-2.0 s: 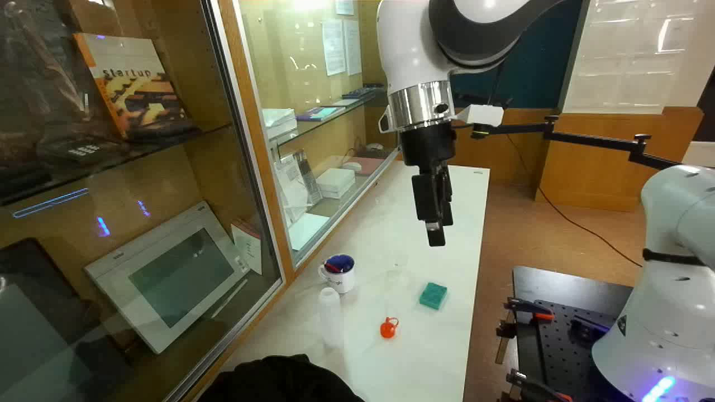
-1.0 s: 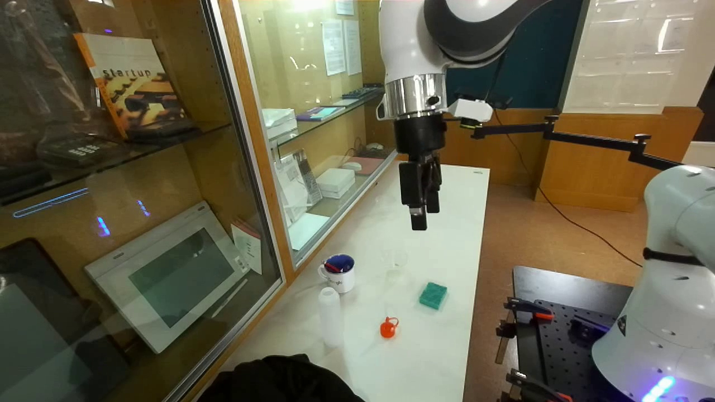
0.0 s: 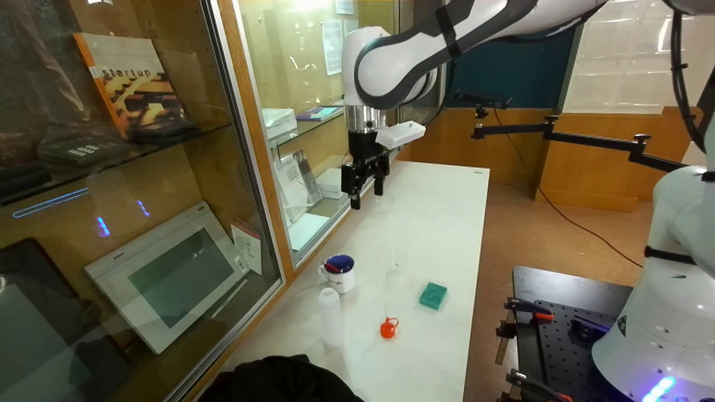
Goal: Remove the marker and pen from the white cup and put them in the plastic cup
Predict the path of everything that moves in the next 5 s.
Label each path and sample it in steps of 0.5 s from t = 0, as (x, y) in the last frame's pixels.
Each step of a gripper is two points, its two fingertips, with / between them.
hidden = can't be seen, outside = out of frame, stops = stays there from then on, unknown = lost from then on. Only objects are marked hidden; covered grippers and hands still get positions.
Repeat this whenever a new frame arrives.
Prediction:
white marker with dark ends: (342, 270) (342, 270) (342, 270) (342, 270) (342, 270) (342, 270) (342, 270) (342, 270) (341, 270) (341, 266) (353, 250)
gripper: (377, 194)/(356, 207) (364, 213)/(344, 228) (364, 220)/(343, 234) (362, 237)/(341, 249) (359, 246)/(337, 258) (362, 252)/(340, 264) (359, 257)/(339, 267) (352, 261)/(339, 268) (346, 264)/(341, 266) (348, 261)/(344, 263) (357, 235)/(352, 237)

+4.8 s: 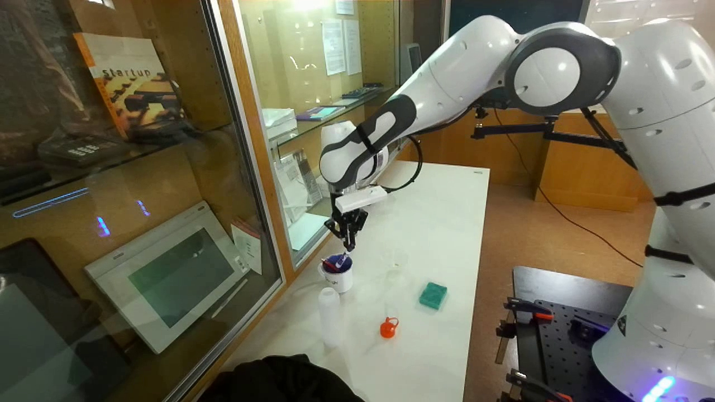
white marker with dark ends: (343, 258) (367, 238) (376, 239) (385, 240) (393, 242) (393, 250) (393, 257) (391, 265) stops
gripper: (351, 245)/(346, 247) (372, 225)/(366, 227) (393, 227)/(388, 229) (392, 225)/(387, 226) (398, 233)/(392, 234) (404, 243)/(399, 245) (398, 250)/(393, 251) (395, 253)/(388, 255) (401, 251)/(380, 255) (391, 236)/(364, 241) (379, 225)/(356, 235)

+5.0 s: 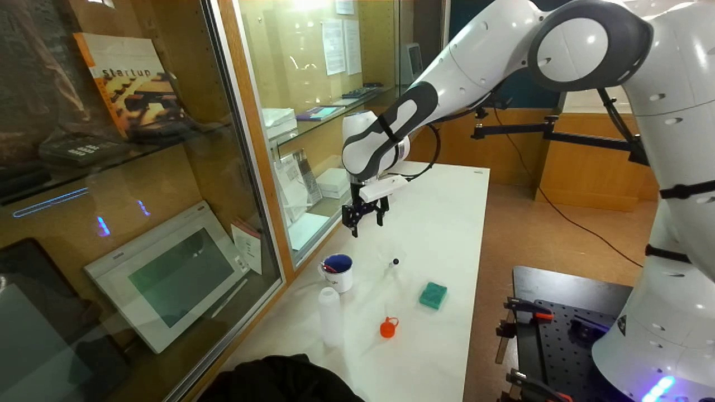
gripper: (379, 225)/(356, 235) (378, 228)/(358, 240) (366, 228)/(351, 242) (348, 236)/(342, 253) (341, 242)/(340, 258) (339, 250)/(339, 262) (335, 256)/(335, 262) (333, 259)/(333, 267) (332, 264)/(332, 270) (332, 267)/(332, 270) (330, 261)/(330, 264)

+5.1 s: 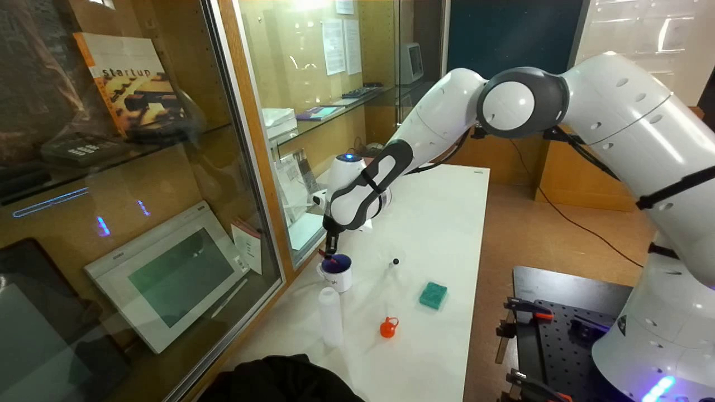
red pen: (328, 259) (327, 229) (352, 205) (382, 203) (388, 220) (391, 235) (385, 244) (383, 253) (384, 260) stops
gripper: (328, 255)/(328, 258) (324, 224)/(323, 227) (351, 196)/(349, 199) (382, 195)/(379, 196) (392, 221)/(389, 222) (391, 223)/(387, 224) (384, 230)/(381, 231) (384, 241)/(380, 242) (383, 249)/(379, 250) (388, 246)/(373, 250) (387, 226)/(363, 233)

